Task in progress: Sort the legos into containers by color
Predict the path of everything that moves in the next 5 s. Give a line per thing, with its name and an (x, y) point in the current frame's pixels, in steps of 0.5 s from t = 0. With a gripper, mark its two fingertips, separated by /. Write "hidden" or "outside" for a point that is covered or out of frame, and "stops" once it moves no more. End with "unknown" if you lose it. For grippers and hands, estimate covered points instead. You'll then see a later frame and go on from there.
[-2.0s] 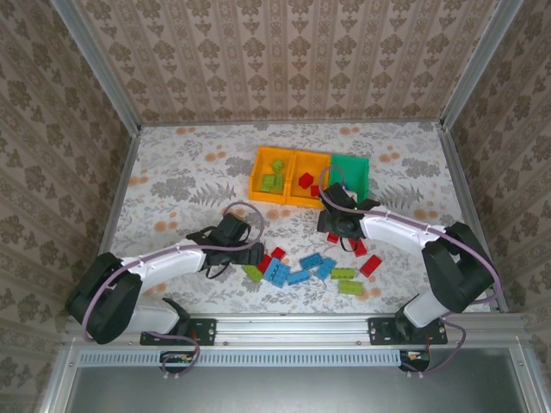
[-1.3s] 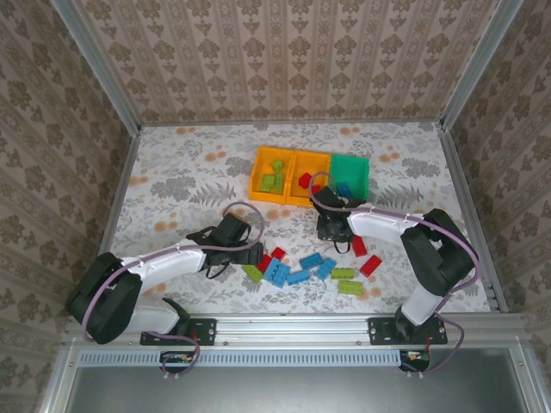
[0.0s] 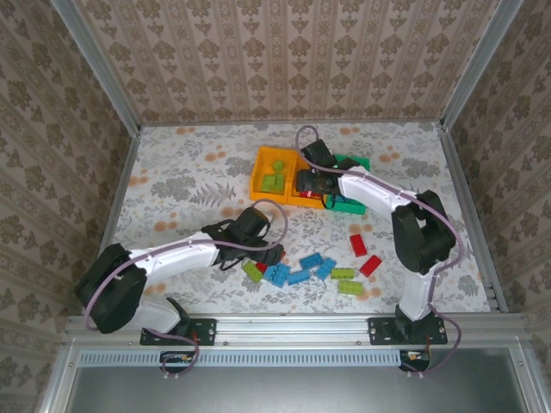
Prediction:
small red brick: (278, 254) hidden hidden hidden hidden hidden hidden (298, 193) stops
robot's left gripper: (249, 240)/(275, 251) (264, 245)/(282, 258) (272, 248)/(281, 254) (275, 227)/(282, 232) (293, 171)/(301, 174) (298, 170)/(312, 174) (279, 175)/(305, 182) (249, 215)/(276, 222) (254, 234)/(280, 246) (263, 259)/(280, 268) (267, 265)/(279, 271)
robot's right gripper: (304, 183)/(325, 184) (334, 196)/(357, 199) (350, 215)/(373, 219) (348, 238)/(371, 241) (347, 248)/(368, 249) (350, 246)/(363, 247) (343, 226)/(350, 227) (311, 176)/(318, 177) (302, 169)/(320, 172) (308, 173)/(329, 176) (314, 177)/(335, 181)

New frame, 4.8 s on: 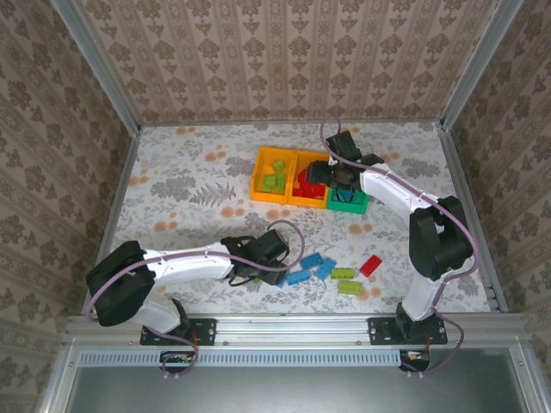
robot's left gripper: (265, 265)/(278, 272) (271, 264)/(278, 267) (265, 250)/(271, 252) (269, 242)/(281, 246) (273, 245)/(286, 251) (266, 243)/(281, 249) (254, 242)/(272, 248) (258, 239)/(277, 246) (259, 246)/(275, 252) (270, 247)/(276, 249) (307, 213)/(313, 215)
robot's right gripper: (312, 176)/(333, 179) (316, 176)/(337, 180) (320, 179)/(341, 183) (327, 178)/(349, 184) (329, 181)/(350, 186) (332, 183)/(353, 189) (332, 184)/(353, 189) (332, 184)/(353, 189) (332, 184)/(353, 190) (342, 176)/(364, 183) (369, 188)/(391, 197)

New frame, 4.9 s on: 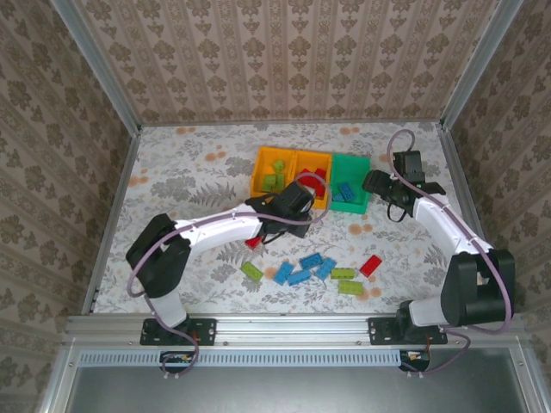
blue brick: (311, 262) (311, 262) (311, 262) hidden hidden hidden hidden hidden hidden (346, 188) (346, 188)
robot's left gripper: (297, 220)/(303, 223) (340, 186)/(345, 188) (339, 177)/(362, 185) (294, 177)/(321, 183) (251, 194)/(280, 197) (238, 205)/(267, 207) (234, 211)/(263, 212) (240, 218)/(269, 223) (262, 233)/(287, 248) (284, 258)/(298, 282) (299, 265)/(306, 289)
robot's right gripper: (369, 183)/(391, 193) (369, 210)/(390, 220) (358, 216)/(379, 225) (313, 248)/(338, 244) (300, 262)/(326, 251) (299, 265)/(323, 254) (304, 261)/(321, 253) (334, 200)/(352, 199) (339, 173)/(362, 174) (338, 170)/(365, 173) (340, 170)/(367, 173)

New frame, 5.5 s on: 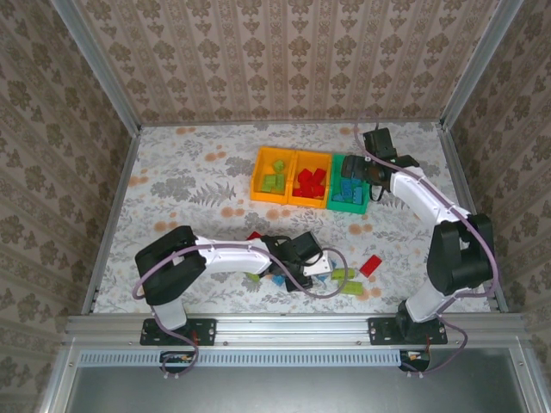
robot's left gripper: (304, 275)/(306, 284) (305, 269)/(307, 275) (333, 195)/(337, 200) (345, 178)/(350, 182) (353, 169)/(358, 173) (340, 167)/(364, 176) (316, 159)/(342, 166) (286, 165)/(313, 168) (267, 163)/(294, 164) (231, 166)/(258, 164) (247, 171)/(256, 171)
robot's right gripper: (349, 169)/(377, 174) (364, 174)/(391, 182) (366, 185)/(392, 194) (375, 189)/(401, 201) (367, 209)/(391, 220) (341, 250)/(368, 255) (333, 272)/(361, 274) (332, 274)/(360, 275) (330, 275)/(357, 274) (333, 275)/(354, 274) (335, 270)/(354, 269)

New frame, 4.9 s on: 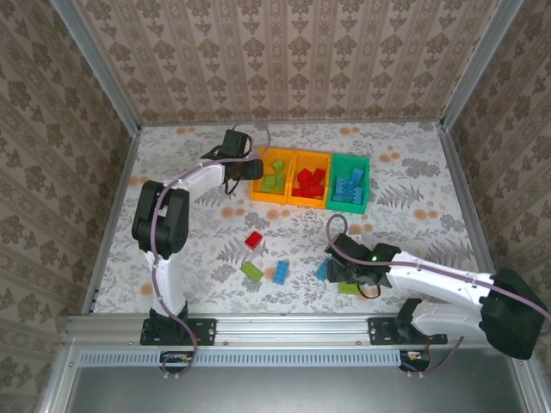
small red brick: (307, 191) (306, 191) (310, 197) (314, 203) stops
small red brick: (297, 193) (295, 193) (300, 199) (304, 205) (307, 209) stops
long red brick: (317, 177) (316, 177) hidden hidden hidden hidden hidden (323, 189) (323, 189) (323, 189) hidden
small red brick: (253, 240) (253, 240) (253, 240) (253, 240) (253, 240) (253, 240) (253, 240) hidden (268, 226) hidden hidden
blue brick: (356, 194) (356, 194) hidden hidden hidden hidden hidden (368, 203) stops
blue brick: (348, 191) (347, 191) hidden hidden hidden hidden hidden (357, 200) stops
orange bin with green bricks: (272, 175) (270, 176) (273, 183) (276, 190) (278, 194) stops
orange bin with red bricks: (309, 179) (308, 179) (312, 185) (316, 190) stops
green bin with blue bricks: (348, 183) (347, 183) (351, 187) (355, 191) stops
robot's left gripper: (243, 170)/(257, 170) (250, 185)/(257, 185) (256, 200)/(262, 201) (253, 204)/(266, 204) (223, 208)/(253, 207) (226, 237)/(254, 243) (241, 240)/(261, 249) (254, 240)/(259, 242) (277, 207)/(283, 211) (314, 186)/(320, 189) (299, 179)/(325, 190)
robot's right gripper: (334, 271)/(354, 270) (326, 246)/(346, 245) (307, 211)/(326, 210) (290, 199)/(308, 198) (276, 191)/(294, 189) (270, 191)/(293, 188) (301, 179)/(327, 179) (354, 201)/(382, 209) (371, 233)/(398, 247) (364, 257)/(386, 270) (364, 262)/(379, 271)

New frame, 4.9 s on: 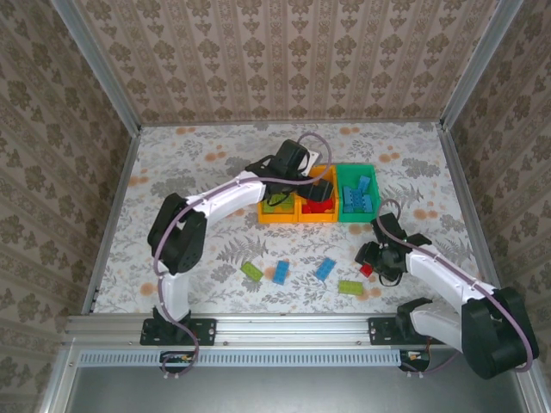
long red brick: (370, 266) (369, 264) hidden (312, 192) (313, 194) (313, 194) (313, 194) (313, 194) (313, 194) hidden (313, 194)
blue brick: (281, 273) (281, 273) (281, 273) (281, 273) (283, 270) (294, 254) (310, 237) (334, 219) (358, 200) stops
robot's left gripper: (302, 181)/(327, 191) (275, 184)/(302, 196) (249, 216)/(277, 227) (263, 241)/(288, 254) (275, 259)/(290, 268) (285, 259)/(291, 263) (323, 206)/(330, 210) (353, 180)/(360, 182) (349, 173)/(368, 179) (325, 180)/(351, 191) (293, 201)/(320, 214)
robot's right gripper: (361, 260)/(379, 271) (362, 257)/(368, 260) (323, 193)/(330, 194) (308, 180)/(319, 182) (309, 178)/(332, 181) (348, 174)/(372, 181) (371, 204)/(394, 214) (370, 231)/(392, 242) (359, 245)/(380, 255) (348, 262)/(370, 268) (350, 271)/(371, 285)

